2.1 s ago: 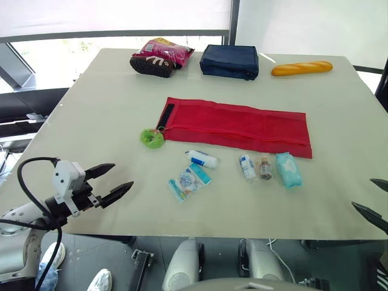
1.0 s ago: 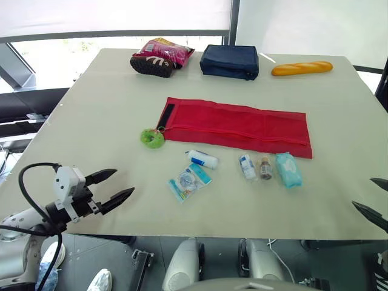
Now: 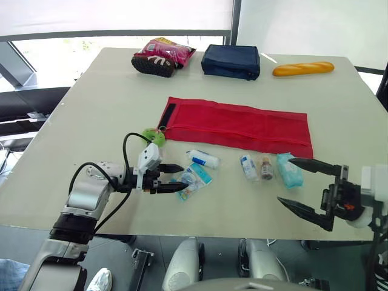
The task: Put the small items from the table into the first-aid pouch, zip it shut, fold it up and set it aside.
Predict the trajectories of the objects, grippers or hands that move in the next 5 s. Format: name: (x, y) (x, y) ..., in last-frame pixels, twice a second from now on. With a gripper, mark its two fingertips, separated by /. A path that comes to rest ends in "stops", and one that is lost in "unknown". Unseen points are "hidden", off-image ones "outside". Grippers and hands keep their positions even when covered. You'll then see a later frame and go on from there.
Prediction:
clear packet with blue header: (190, 181) (186, 176) (205, 132) (218, 121) (226, 120) (241, 122) (261, 128) (262, 130) (258, 131) (233, 137) (203, 145)
left gripper: (184, 169)/(189, 185) (181, 171)/(183, 178) (201, 130)/(204, 134) (214, 119)/(217, 122) (213, 119)/(220, 123) (196, 118)/(206, 126) (172, 116)/(182, 130) (175, 119)/(181, 130) (180, 125)/(183, 129) (184, 125)/(186, 128) (188, 124)/(190, 127)
right gripper: (288, 159)/(277, 197) (279, 152)/(267, 187) (250, 135)/(231, 156) (234, 127)/(217, 135) (231, 124)/(224, 126) (243, 126)/(240, 127) (263, 131)/(259, 132) (264, 133)/(260, 134) (260, 134)/(257, 135) (235, 139)/(232, 141) (205, 145)/(202, 148)

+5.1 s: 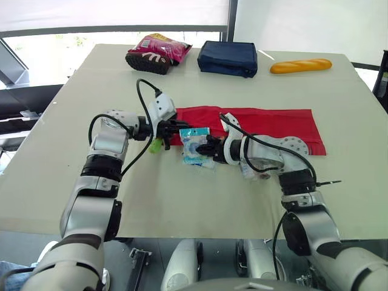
red first-aid pouch: (242, 130) (242, 128) (236, 119) (228, 108) (229, 112) (231, 114) (230, 115) (229, 116) (229, 116) (218, 119) (207, 121)
green ring zipper charm: (153, 144) (154, 145) (160, 149) (168, 150) (173, 153) (180, 157) (180, 159) (178, 160) (177, 160) (165, 161) (153, 162)
clear packet with blue header: (197, 147) (196, 140) (198, 130) (199, 121) (197, 123) (194, 125) (191, 126) (189, 125) (186, 124) (173, 123) (159, 122)
left gripper: (189, 124)/(191, 127) (189, 125)/(192, 128) (192, 127)/(195, 130) (196, 125)/(198, 128) (196, 127)/(199, 130) (196, 127)/(198, 130) (194, 128)/(196, 131) (192, 129)/(194, 132) (190, 129)/(193, 132) (174, 131)/(177, 134) (158, 133)/(161, 136)
right gripper: (199, 147)/(196, 150) (199, 142)/(196, 144) (203, 131)/(200, 133) (205, 121)/(202, 123) (204, 125)/(201, 127) (199, 128)/(197, 131) (202, 131)/(199, 134) (206, 133)/(203, 136) (192, 132)/(189, 135) (213, 129)/(211, 132) (235, 127)/(232, 129)

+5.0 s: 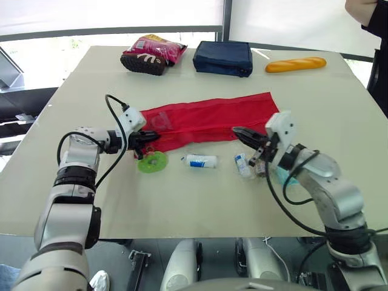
red first-aid pouch: (207, 121) (208, 122) (209, 121) (210, 121) (214, 126) (217, 130) stops
green ring zipper charm: (153, 162) (152, 155) (153, 154) (154, 153) (155, 156) (153, 157) stops
white bandage roll with blue label: (201, 161) (206, 161) stops
teal tissue pack: (284, 169) (289, 169) stops
left gripper: (158, 133)/(161, 136) (159, 119)/(168, 136) (195, 117)/(199, 134) (203, 122)/(206, 128) (206, 127)/(209, 130) (206, 130)/(208, 133) stops
right gripper: (235, 127)/(232, 129) (289, 133)/(270, 152) (302, 133)/(278, 158) (304, 129)/(278, 154) (303, 132)/(279, 156) (298, 140)/(278, 169) (328, 151)/(313, 185) (306, 143)/(294, 178) (244, 144)/(235, 173) (221, 151)/(215, 176) (216, 153)/(216, 175)

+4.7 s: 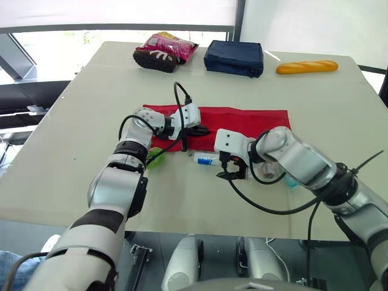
green ring zipper charm: (152, 158) (150, 159) (152, 160) (152, 161) (153, 160) (152, 161) (151, 161) (150, 165) (150, 169) stops
white bandage roll with blue label: (209, 159) (206, 159) (205, 160) (212, 163) (209, 144) (214, 144) (216, 143) (221, 139) (224, 131) (220, 129) (222, 132)
left gripper: (208, 129)/(211, 133) (207, 130)/(209, 133) (209, 130)/(212, 133) (211, 130)/(214, 133) (210, 124)/(213, 127) (209, 125)/(212, 128) (209, 126)/(211, 129) (212, 128)/(214, 132) (215, 130)/(218, 134) (211, 129)/(214, 133) (216, 132)/(219, 135)
right gripper: (219, 152)/(216, 176) (214, 153)/(216, 174) (212, 158)/(212, 163) (217, 166)/(214, 170) (211, 147)/(208, 150) (215, 147)/(212, 150) (216, 145)/(213, 148) (221, 141)/(218, 144) (223, 133)/(220, 136) (216, 129)/(213, 132) (216, 136)/(213, 139)

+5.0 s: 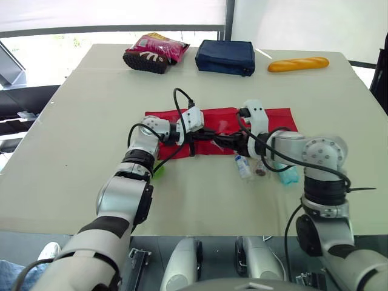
white bandage roll with blue label: (222, 132) (222, 132) (225, 129) (225, 124) stops
small white and blue bottle: (242, 165) (242, 165) (244, 165) (244, 166) (245, 166) (247, 166) (247, 167) (248, 167) (248, 166) (243, 158) (239, 147)
right gripper: (216, 136)/(213, 139) (224, 150)/(221, 152) (221, 141)/(218, 143) (258, 129)/(227, 154) (289, 147)/(270, 174) (330, 159)/(316, 190) (344, 161)/(327, 194) (288, 158)/(273, 186) (256, 160)/(242, 177) (251, 163)/(247, 168) (245, 152)/(240, 156)

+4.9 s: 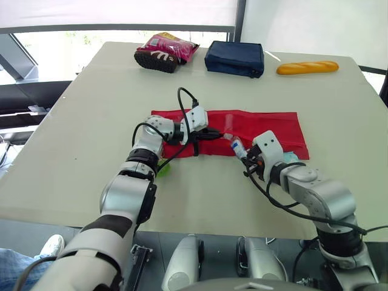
red first-aid pouch: (230, 134) (228, 133) (230, 133) (232, 136) (241, 137) (242, 137) (233, 137) stops
green ring zipper charm: (158, 168) (158, 173) (159, 175) (163, 179) (177, 188) (183, 190) (180, 183) (178, 179) stops
white bandage roll with blue label: (229, 126) (224, 123) (226, 124) (222, 127) (228, 130) (228, 131) (221, 128) stops
small white and blue bottle: (239, 150) (236, 136) (237, 136) (233, 130) (240, 132) (241, 132) (233, 130) (229, 133) stops
left gripper: (219, 132)/(223, 135) (220, 132)/(224, 135) (221, 132)/(226, 136) (224, 135)/(227, 139) (230, 138)/(233, 142) (231, 138)/(235, 142) (225, 135)/(229, 139) (221, 138)/(224, 141) stops
right gripper: (246, 155)/(241, 159) (242, 143)/(237, 146) (241, 142)/(236, 145) (231, 137)/(226, 139) (239, 140)/(234, 143) (241, 141)/(231, 149) (255, 145)/(236, 163) (333, 163)/(312, 188) (313, 162)/(291, 183) (293, 162)/(271, 178) (273, 163)/(258, 171)

